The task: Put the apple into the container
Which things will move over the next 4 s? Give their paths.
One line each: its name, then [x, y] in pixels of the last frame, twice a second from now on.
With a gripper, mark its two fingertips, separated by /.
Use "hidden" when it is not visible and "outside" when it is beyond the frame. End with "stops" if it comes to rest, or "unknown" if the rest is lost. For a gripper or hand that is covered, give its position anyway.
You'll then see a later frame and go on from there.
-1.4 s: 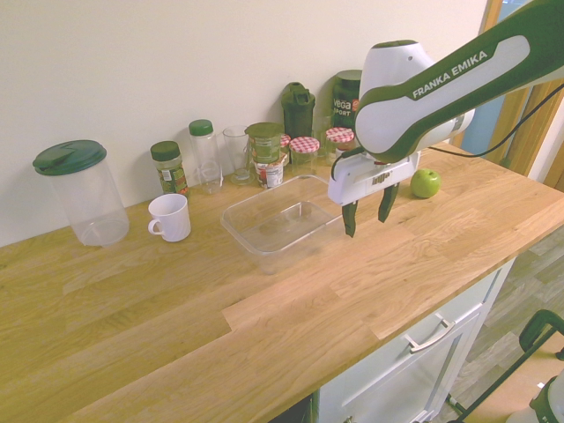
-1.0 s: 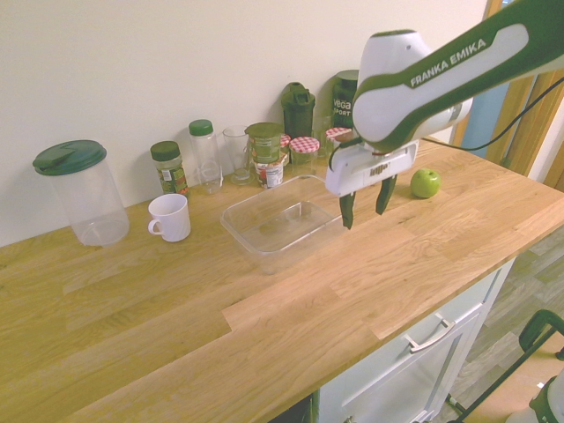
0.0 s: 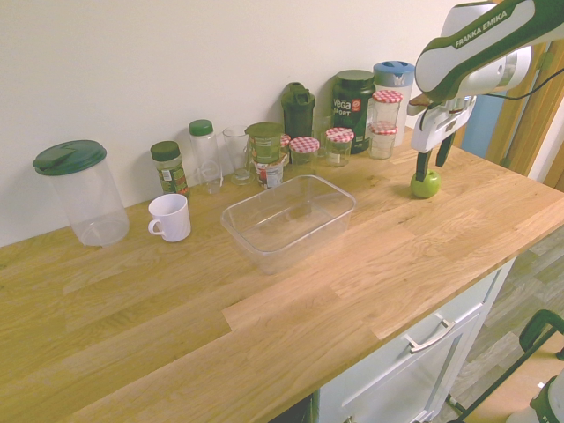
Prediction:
green apple: [425, 183] [425, 183] [425, 183] [425, 183] [427, 170] [362, 136] [305, 188] [295, 213] [292, 220]
robot gripper: [420, 181]/[439, 167] [416, 186]/[434, 172] [412, 190]/[430, 176] [413, 190]/[429, 178] [415, 177]/[431, 164] [347, 143]/[369, 128] [290, 196]/[313, 180] [280, 221]/[304, 205] [279, 222]/[306, 205]

